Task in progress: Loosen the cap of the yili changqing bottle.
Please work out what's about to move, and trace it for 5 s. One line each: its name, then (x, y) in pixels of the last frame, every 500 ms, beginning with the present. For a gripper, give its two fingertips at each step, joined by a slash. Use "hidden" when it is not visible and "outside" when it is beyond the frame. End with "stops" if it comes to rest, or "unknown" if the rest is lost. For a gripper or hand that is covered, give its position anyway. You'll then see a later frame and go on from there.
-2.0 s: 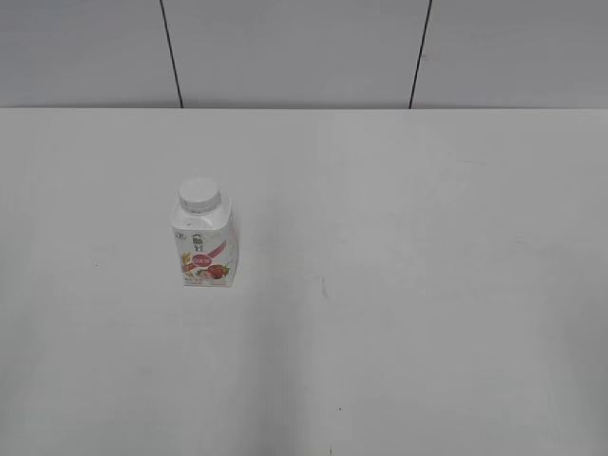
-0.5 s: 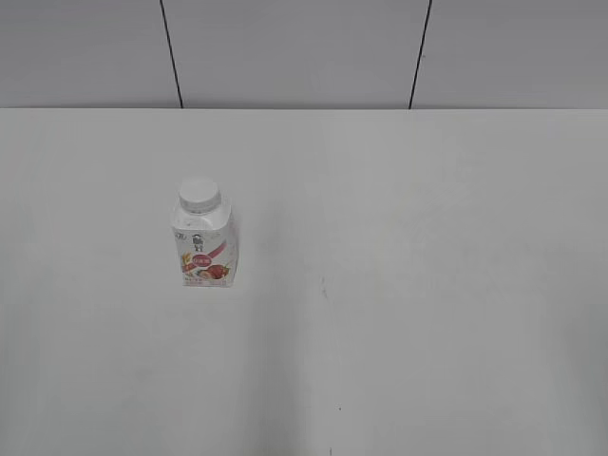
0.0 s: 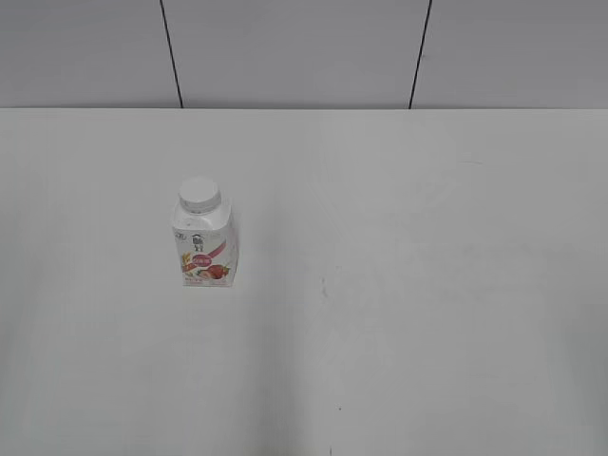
robot's left gripper: outside outside outside outside (62, 173)/(90, 185) (84, 205)/(97, 229) (124, 221)/(124, 244) (128, 222)/(127, 250) (128, 217)/(128, 245) (130, 205)/(131, 248) (178, 226)/(176, 266)

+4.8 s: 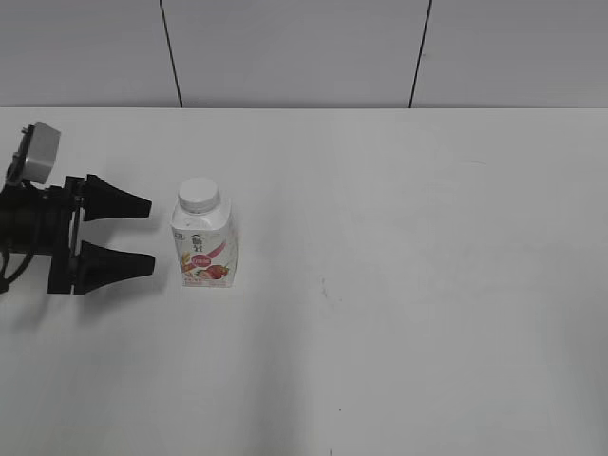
white yogurt bottle with cap: (204, 237) (204, 237) (204, 237) (204, 237) (204, 237) (242, 228) (298, 216) (307, 235) (306, 244) stops
robot's left gripper: (156, 221)/(155, 262) (204, 234)/(201, 274) (226, 238)/(224, 275) (231, 247)/(229, 281) (231, 250)/(229, 276) (260, 233)/(260, 259) (327, 229)/(333, 256) (326, 238)/(333, 266) (327, 257)/(334, 283) stops

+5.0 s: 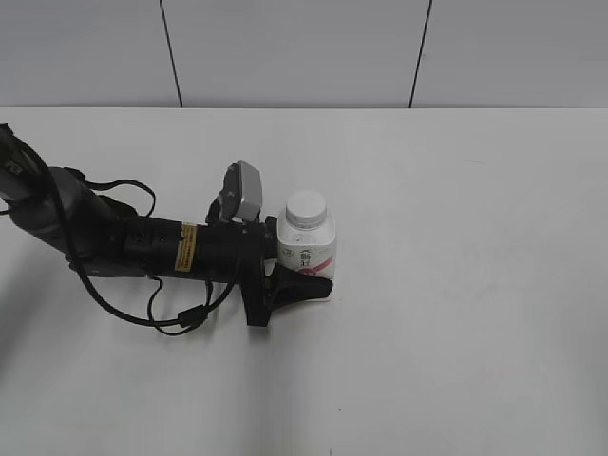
robot's right gripper: outside outside (571, 186)/outside (395, 164)/(455, 180) (310, 187)/(366, 197) (294, 197)/(348, 206) (275, 208)/(329, 217) (280, 208)/(328, 215) (286, 209)/(323, 214) (295, 207)/(320, 210) (286, 208)/(331, 213)

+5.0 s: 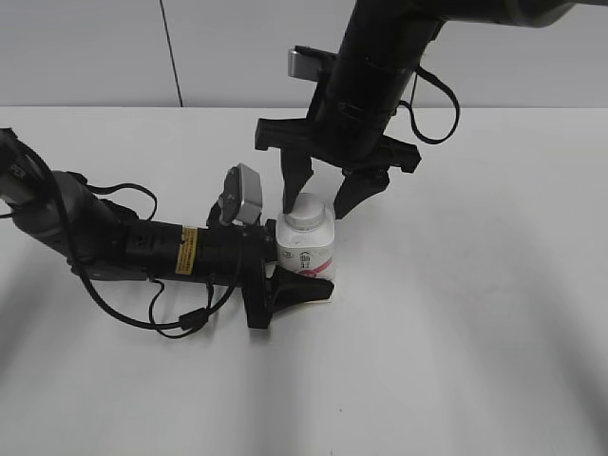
robot's right gripper: (286, 208)/(331, 213) (284, 207)/(330, 213) (282, 207)/(328, 213) (282, 207)/(328, 213) (282, 200)/(329, 204) (280, 209)/(326, 213) (278, 206)/(324, 210) (278, 212)/(324, 216) (282, 213)/(322, 216) (285, 216)/(324, 218) (290, 223)/(323, 215)

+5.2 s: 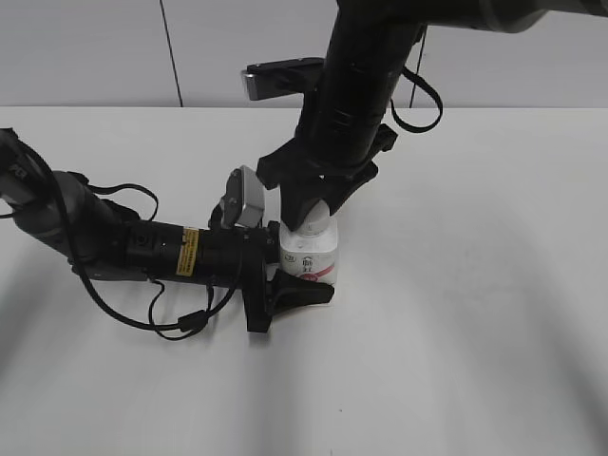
robot's right gripper: (293, 228)/(322, 215) (303, 235)/(316, 211) (312, 235)/(315, 208) (318, 236)/(310, 207) (318, 236)/(310, 207) (320, 237)/(311, 206) (319, 229)/(311, 195) (294, 186)/(304, 154) (279, 174)/(317, 161) (276, 172)/(320, 169) (282, 189)/(327, 187)

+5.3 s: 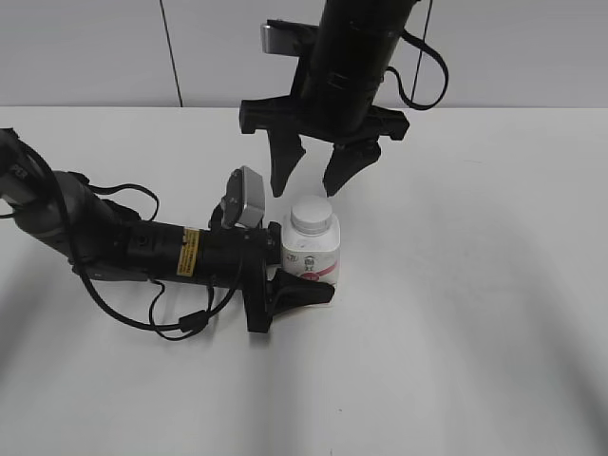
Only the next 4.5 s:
robot's right gripper: (276, 191)/(322, 190) (276, 190)/(322, 190) (274, 194)/(324, 194) (278, 197)/(329, 197) (283, 211)/(334, 210) (280, 220)/(331, 219) (287, 220)/(326, 219) (291, 225)/(323, 215) (303, 233)/(311, 208) (312, 234)/(304, 206)

